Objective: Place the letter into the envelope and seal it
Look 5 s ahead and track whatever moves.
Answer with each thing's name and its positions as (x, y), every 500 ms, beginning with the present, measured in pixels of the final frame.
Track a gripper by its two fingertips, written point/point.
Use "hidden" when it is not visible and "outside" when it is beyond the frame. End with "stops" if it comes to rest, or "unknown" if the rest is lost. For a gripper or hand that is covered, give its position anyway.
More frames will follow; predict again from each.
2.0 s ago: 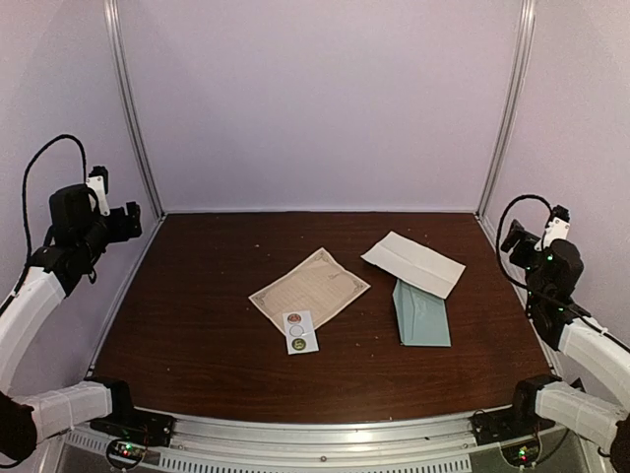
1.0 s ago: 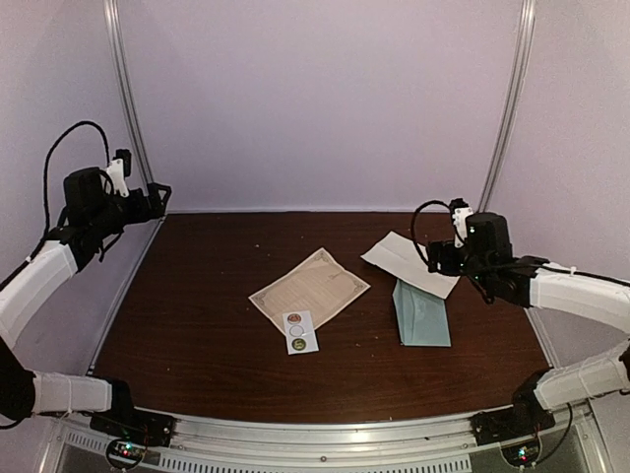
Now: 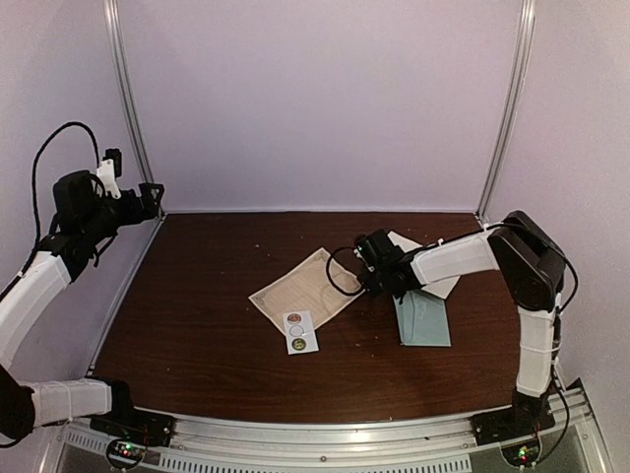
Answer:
cream creased letter: (413, 264) (414, 264) (418, 265) (405, 256) (382, 242) (354, 233) (333, 225) (321, 218) (322, 215) (324, 210) (323, 210)
robot's left gripper: (132, 194)/(163, 188) (132, 194)/(163, 188) (134, 195)/(165, 189) (135, 196)/(165, 190) (157, 194)/(186, 195) (232, 179)/(251, 196) (261, 205)/(267, 227) (281, 223)/(281, 237) (282, 232)/(282, 232) stops
robot's right gripper: (371, 278)/(395, 260) (378, 276)/(396, 260) (387, 266)/(393, 261) (391, 258)/(391, 258) (383, 205)/(383, 205) (357, 222)/(357, 222) (366, 193)/(366, 193) (361, 188)/(361, 188) (359, 190)/(359, 190) (358, 211)/(359, 203) (353, 220)/(354, 214)

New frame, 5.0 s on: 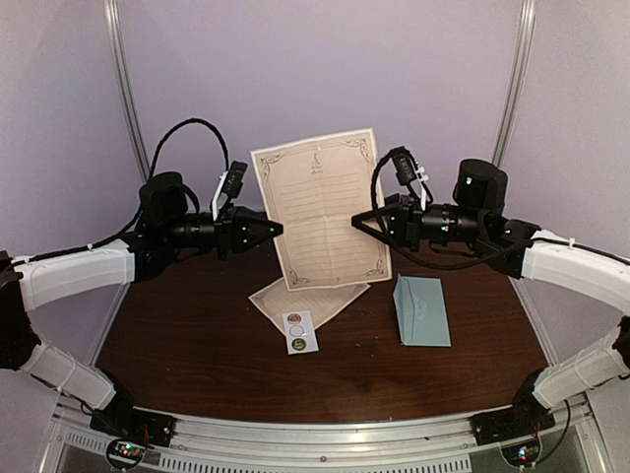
cream creased letter: (323, 210) (325, 211) (336, 220) (340, 249) (331, 273) (328, 285) (328, 292) (330, 291) (329, 274) (317, 233) (319, 239)
robot's left gripper: (282, 229)/(282, 229) (282, 229)/(282, 229) (222, 167)/(230, 182) (236, 146)/(247, 159) (301, 221)/(303, 240) (311, 251)/(309, 264) (319, 267)/(317, 275) (320, 274)/(319, 275) (317, 264)/(317, 264) (297, 225)/(297, 225) (300, 230)/(300, 230)
robot's right gripper: (353, 220)/(354, 214) (354, 226)/(354, 226) (364, 214)/(364, 214) (368, 224)/(368, 224) (347, 243)/(347, 243) (340, 257)/(340, 257) (338, 265)/(338, 265) (339, 261)/(339, 261) (357, 245)/(368, 222) (375, 223)/(390, 203) (357, 235)/(372, 216)

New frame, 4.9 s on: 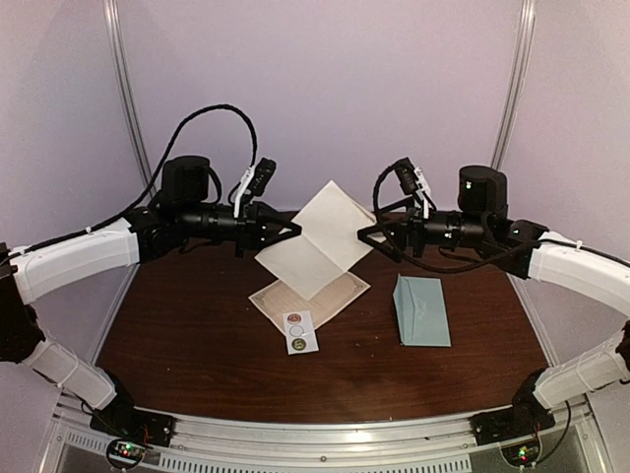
cream creased letter: (320, 239) (315, 237) (318, 231) (321, 230) (321, 228) (307, 246) (303, 257) (304, 260) (308, 256) (308, 264) (308, 268)
robot's right gripper: (358, 235)/(374, 215) (352, 240)/(362, 225) (349, 223)/(349, 223) (355, 218)/(355, 218) (354, 222)/(361, 213) (380, 198)/(397, 181) (321, 251)/(334, 232) (314, 255)/(322, 243) (316, 255)/(316, 255) (316, 264)/(316, 264) (317, 268)/(317, 268)

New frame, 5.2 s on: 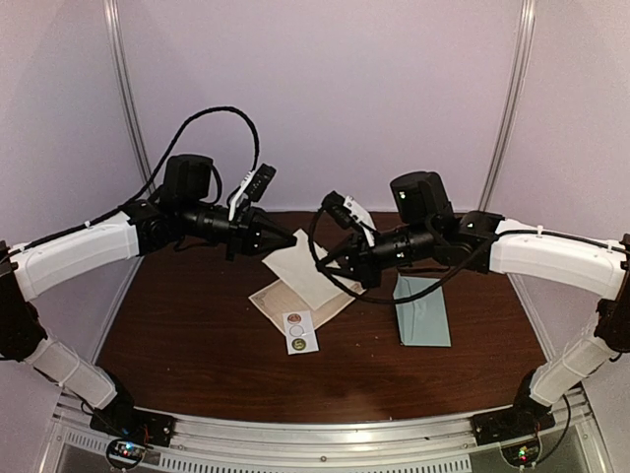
cream creased letter: (309, 269) (309, 271) (320, 261) (321, 220) (314, 224) (312, 224) (281, 208) (236, 192) (223, 197) stops
robot's left gripper: (295, 241)/(295, 241) (296, 244)/(296, 244) (281, 217)/(286, 233) (265, 203)/(273, 210) (296, 220)/(295, 227) (297, 223)/(297, 223) (283, 204)/(283, 204) (218, 192)/(218, 192) (216, 194)/(216, 194) stops
robot's right gripper: (318, 267)/(318, 267) (311, 261)/(313, 255) (319, 248)/(319, 248) (335, 204)/(335, 204) (325, 211)/(325, 211) (326, 208)/(326, 208) (340, 212)/(354, 194) (366, 262)/(405, 256) (380, 285)/(418, 279) (385, 295)/(409, 291) (400, 297)/(400, 297)

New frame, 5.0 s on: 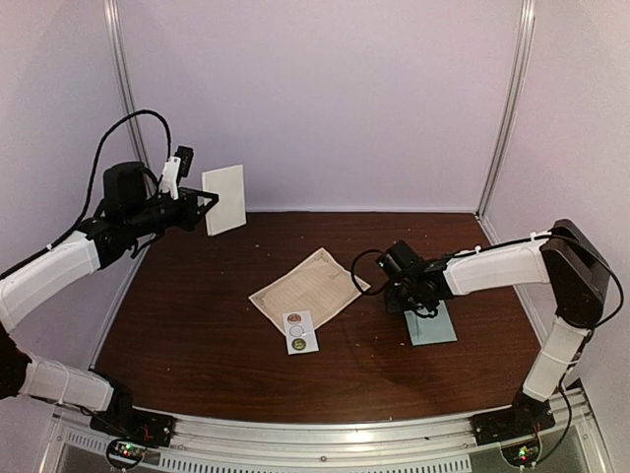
cream creased letter: (224, 200) (225, 202) (226, 204) (232, 208) (286, 242) (351, 303) (362, 332) (351, 341) (348, 346) (350, 348) (352, 351)
light blue envelope: (424, 310) (421, 321) (402, 347) (387, 352) (387, 352) (387, 352) (387, 352) (386, 352) stops
robot's left gripper: (217, 198)/(217, 198) (218, 200)/(218, 200) (218, 202)/(218, 202) (220, 203)/(220, 203) (281, 239)/(281, 239) (349, 300)/(349, 300) (358, 326)/(358, 326) (341, 335)/(341, 335) (338, 341)/(338, 341) (339, 343)/(339, 343) (341, 346)/(341, 346)
robot's right gripper: (400, 297)/(400, 297) (401, 308)/(401, 308) (372, 336)/(373, 335) (341, 325)/(368, 324) (391, 307)/(414, 310) (409, 319)/(429, 322) (410, 323)/(430, 326) (404, 333)/(424, 336) (398, 344)/(417, 347) (394, 346)/(412, 348) (393, 346)/(410, 349)

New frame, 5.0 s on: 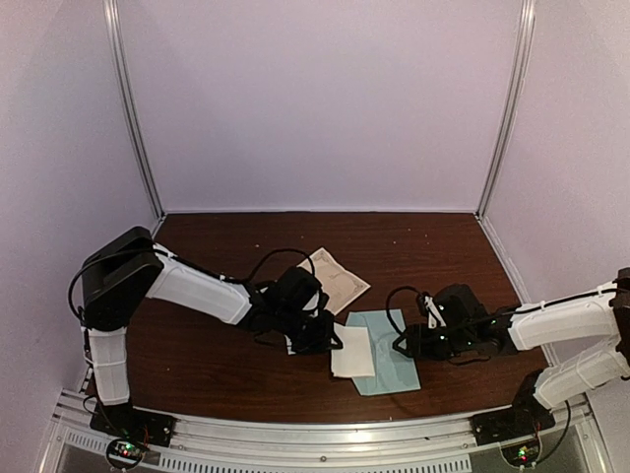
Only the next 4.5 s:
cream creased letter: (352, 351) (353, 350) (362, 348) (363, 347) (355, 346) (343, 343) (337, 342) (337, 344) stops
light blue envelope: (382, 353) (379, 353) (372, 352) (369, 349) (359, 349) (347, 347) (341, 347) (341, 347) stops
robot's left gripper: (341, 346)/(341, 346) (344, 345)/(344, 345) (353, 344)/(353, 344) (358, 342)/(358, 341) (344, 339)/(359, 339) (331, 336)/(356, 338) (320, 331)/(344, 336) (320, 332)/(336, 336) (321, 336)/(328, 338) (327, 338)/(329, 339)
robot's right gripper: (393, 346)/(410, 349) (391, 348)/(408, 350) (386, 349)/(403, 352) (386, 349)/(403, 352) (388, 345)/(406, 347) (388, 345)/(406, 348) (387, 346)/(404, 348) (381, 348)/(397, 351) (375, 348)/(390, 350) (367, 344)/(379, 346)

